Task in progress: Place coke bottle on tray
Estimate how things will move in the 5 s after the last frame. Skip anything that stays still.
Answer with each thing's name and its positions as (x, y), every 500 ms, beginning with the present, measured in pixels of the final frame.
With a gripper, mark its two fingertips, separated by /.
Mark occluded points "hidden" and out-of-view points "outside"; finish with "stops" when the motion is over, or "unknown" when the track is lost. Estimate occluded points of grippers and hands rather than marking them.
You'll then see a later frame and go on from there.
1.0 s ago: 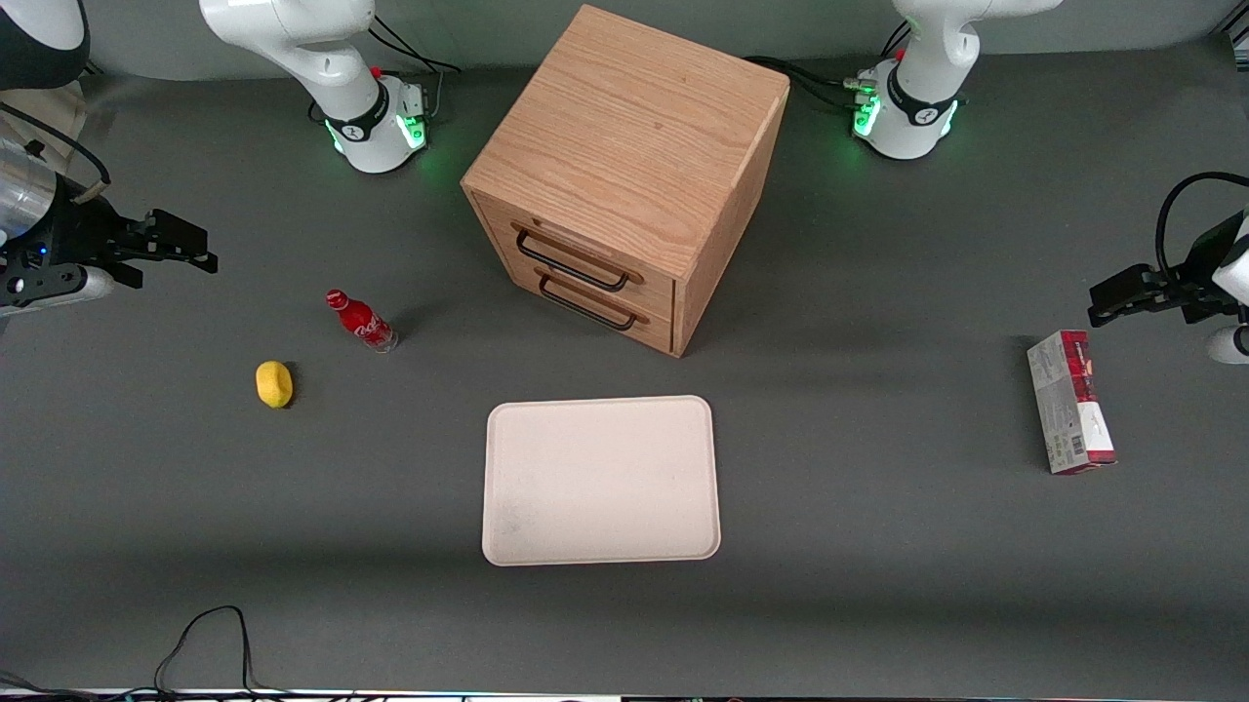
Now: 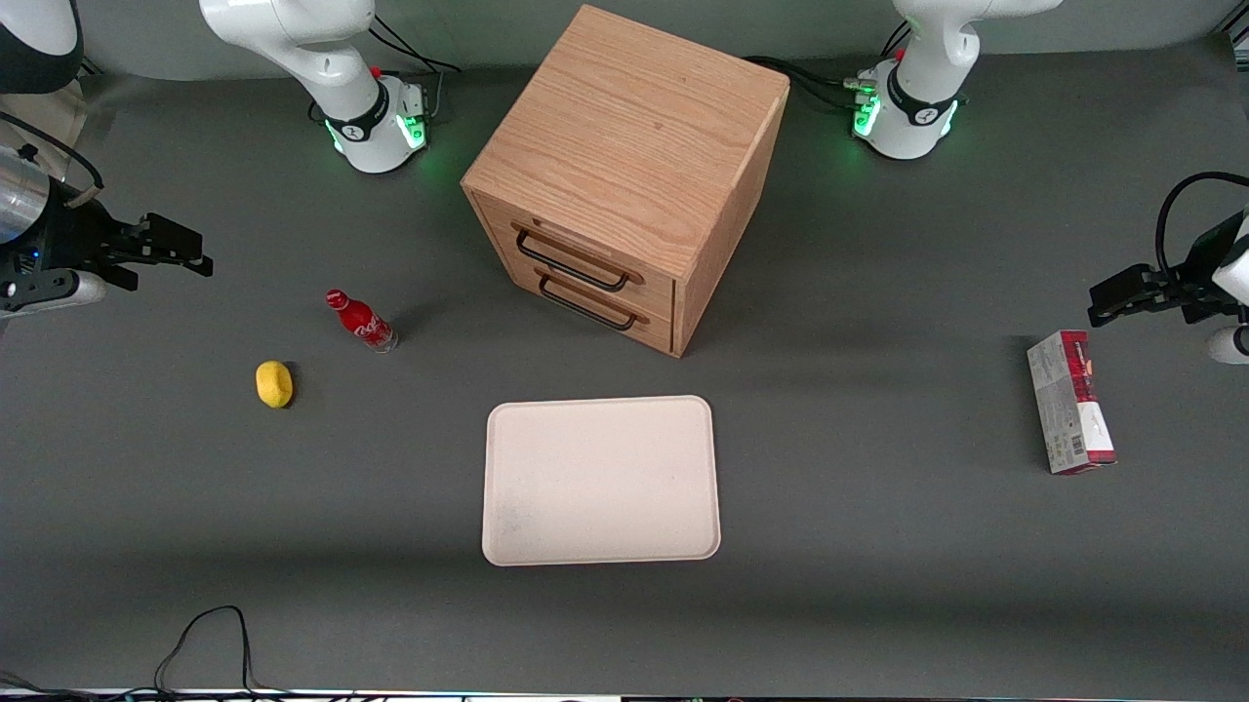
red coke bottle: (363, 322) (363, 322) (363, 322) (363, 322) (363, 322) (363, 322) (363, 322) (370, 322) (364, 319) (290, 310) (249, 328)
gripper: (140, 283)/(209, 270) (184, 241)/(255, 230) (192, 233)/(261, 223) (241, 262)/(303, 253) (294, 302)/(348, 296) (314, 313)/(366, 307) (316, 312)/(366, 306) (341, 309)/(359, 307) (339, 307)/(356, 304) (247, 286)/(269, 283) (172, 307)/(197, 305)

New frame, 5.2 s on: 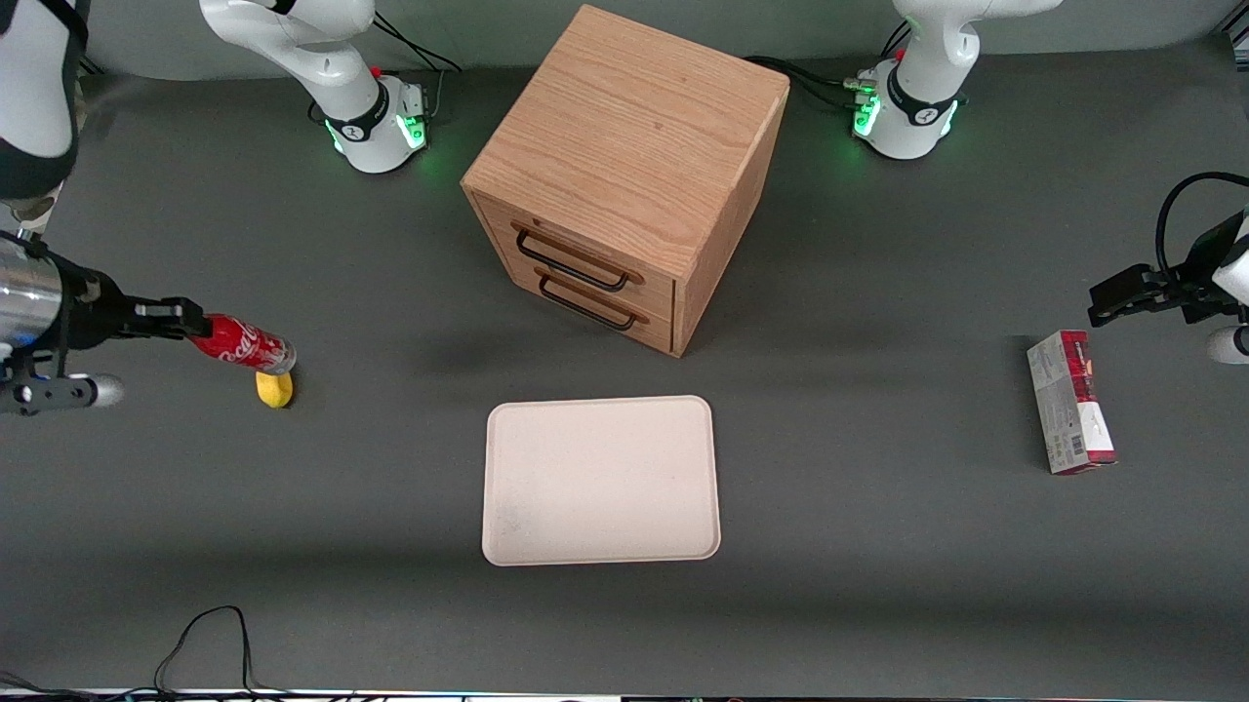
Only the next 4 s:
red coke bottle: (244, 343) (345, 416) (445, 488) (485, 512) (496, 511) stops
gripper: (186, 331)/(211, 329) (331, 427)/(353, 430) (434, 488)/(454, 493) (457, 496)/(477, 501) (470, 495)/(489, 499) (455, 490)/(504, 504) (422, 477)/(481, 492) (303, 386)/(370, 386) (215, 272)/(281, 262)

